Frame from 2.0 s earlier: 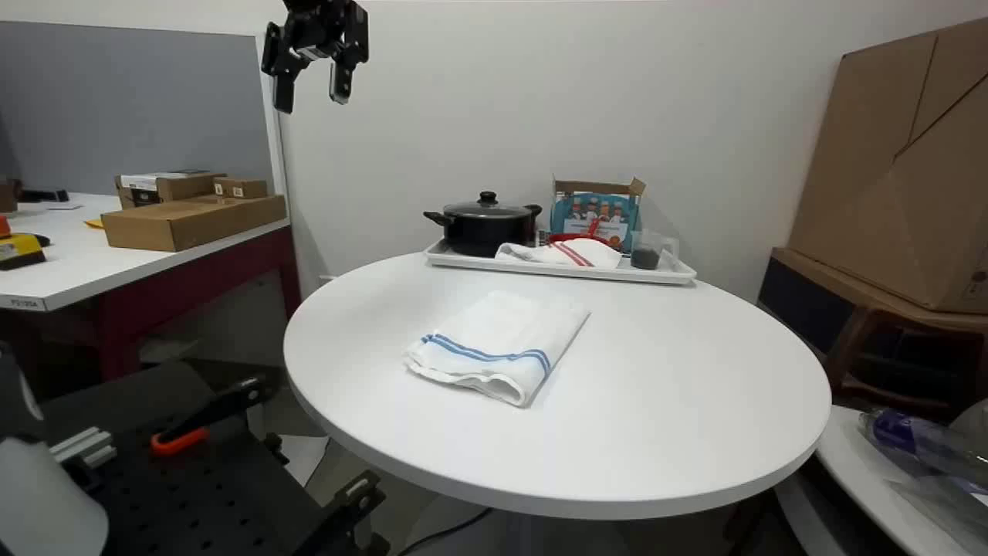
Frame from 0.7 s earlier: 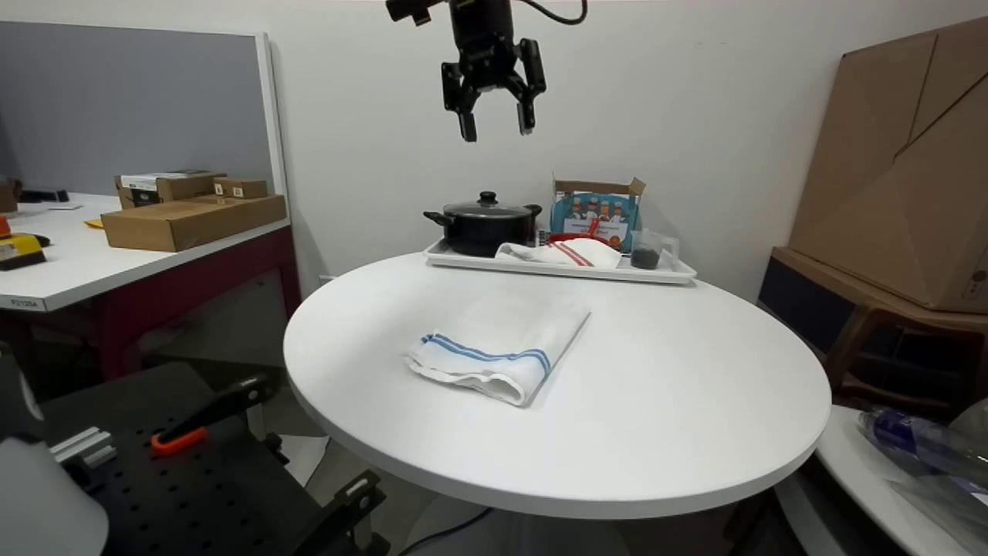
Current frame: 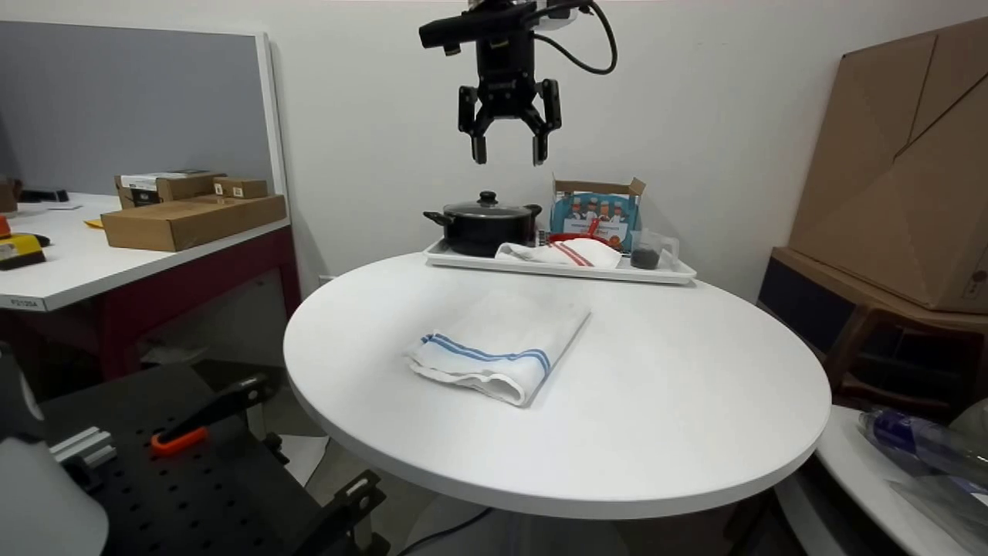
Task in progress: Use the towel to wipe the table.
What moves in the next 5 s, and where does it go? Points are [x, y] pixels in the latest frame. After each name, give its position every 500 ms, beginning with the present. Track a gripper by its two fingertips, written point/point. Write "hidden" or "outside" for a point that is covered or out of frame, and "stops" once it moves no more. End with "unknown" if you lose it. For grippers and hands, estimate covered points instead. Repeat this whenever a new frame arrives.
white towel with blue stripes: [500, 346] [500, 346] [500, 346] [500, 346] [500, 346] [500, 346] [500, 345] [496, 339] [462, 329] [406, 320] [397, 320]
gripper: [539, 165]/[486, 165] [529, 215]/[478, 215] [541, 259]/[493, 257] [557, 287]/[512, 282] [548, 310]/[505, 302] [535, 322]/[493, 312] [522, 330]/[495, 324] [509, 323]/[506, 323] [475, 313]/[472, 313] [404, 305]/[401, 305] [399, 306]/[396, 306]

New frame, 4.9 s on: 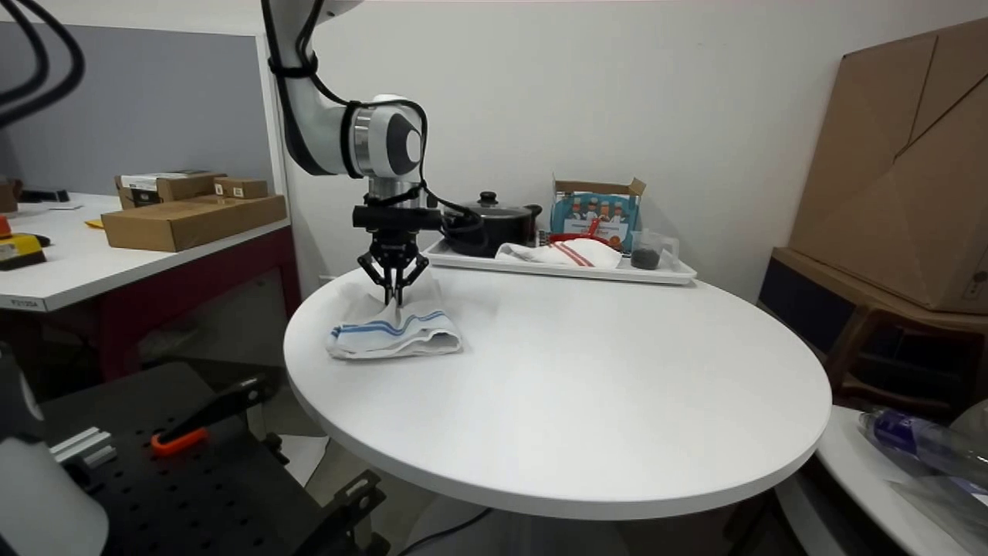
white towel with blue stripes: [392, 320] [431, 320] [469, 321] [513, 323] [635, 352] [676, 363] [623, 354] [570, 344] [515, 335] [458, 325] [401, 316]
gripper: [397, 305]/[394, 305] [426, 306]/[423, 306] [462, 290]/[460, 291] [515, 305]/[513, 305] [630, 317]/[627, 317] [760, 344]/[755, 344] [673, 367]/[669, 367] [579, 336]/[576, 336] [505, 306]/[502, 306] [445, 303]/[443, 303] [396, 300]/[394, 300]

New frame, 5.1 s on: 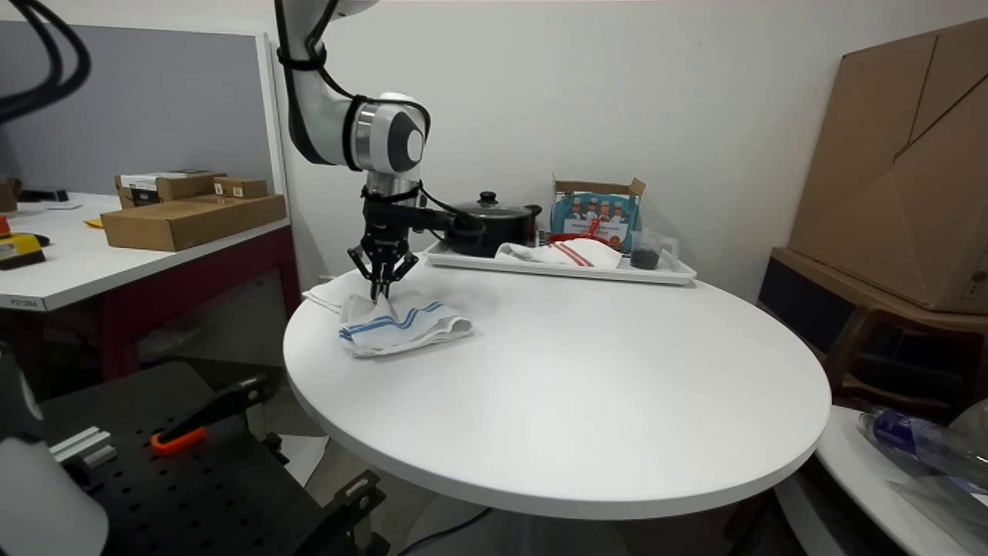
white towel with blue stripes: [386, 314] [350, 316] [386, 331] [510, 385] [613, 453] [658, 461] [575, 427] [483, 390] [413, 363] [405, 361] [398, 359]
gripper: [383, 300]/[381, 300] [340, 302]/[337, 302] [376, 312]/[373, 312] [502, 352]/[499, 352] [616, 410]/[612, 409] [675, 436]/[670, 435] [614, 396]/[611, 396] [469, 351]/[466, 351] [397, 333]/[393, 333] [362, 325]/[359, 325] [362, 325]/[360, 325]

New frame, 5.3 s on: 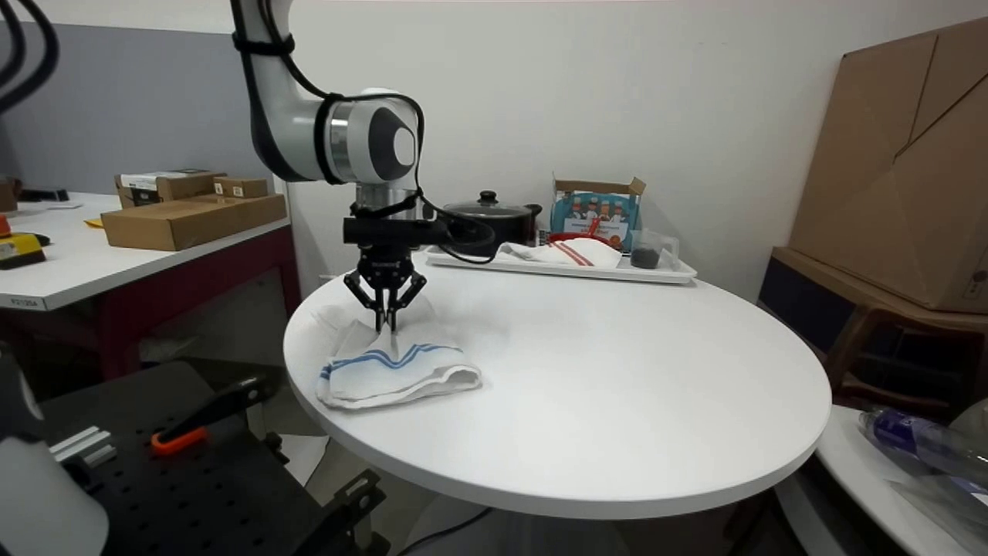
white towel with blue stripes: [394, 358] [460, 400] [526, 441] [488, 428] [394, 394] [358, 373] [386, 359] [413, 343] [440, 332] [494, 340] [584, 374]
gripper: [389, 332]/[385, 332] [455, 360]/[452, 361] [531, 400]/[527, 400] [489, 386]/[485, 386] [383, 355]/[379, 355] [363, 341]/[360, 341] [386, 334]/[383, 335] [404, 324]/[401, 325] [426, 312]/[423, 313] [472, 316]/[470, 317] [565, 344]/[562, 345]

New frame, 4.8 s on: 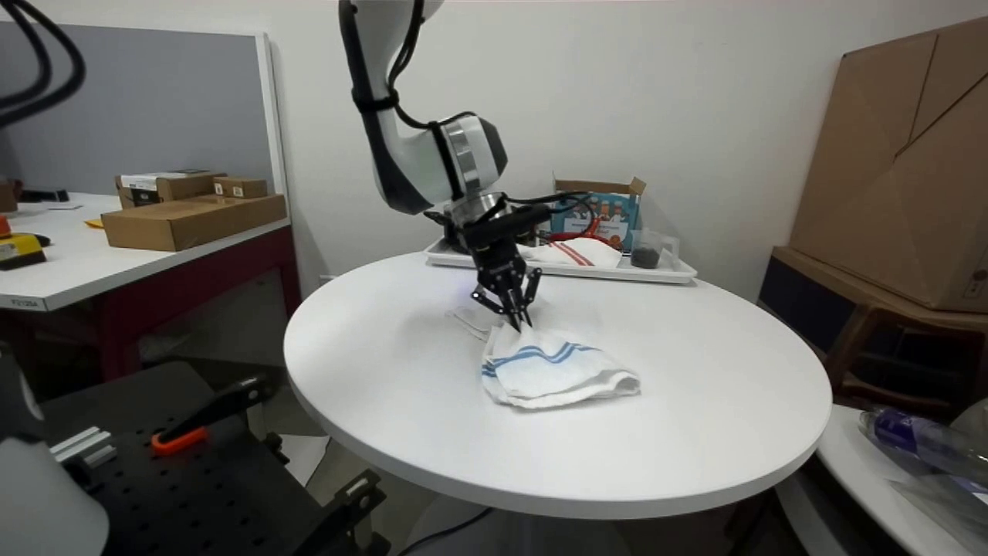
white towel with blue stripes: [543, 357] [643, 400] [707, 442] [666, 431] [564, 409] [440, 383] [362, 363] [454, 364] [555, 371] [579, 375] [580, 374]
gripper: [525, 331]/[523, 332] [626, 367]/[622, 368] [707, 412]/[703, 411] [666, 400]/[662, 399] [528, 364]/[524, 364] [395, 348]/[391, 347] [338, 338]/[335, 338] [453, 336]/[450, 336] [558, 346]/[555, 346] [585, 351]/[554, 346] [593, 292]/[539, 284]

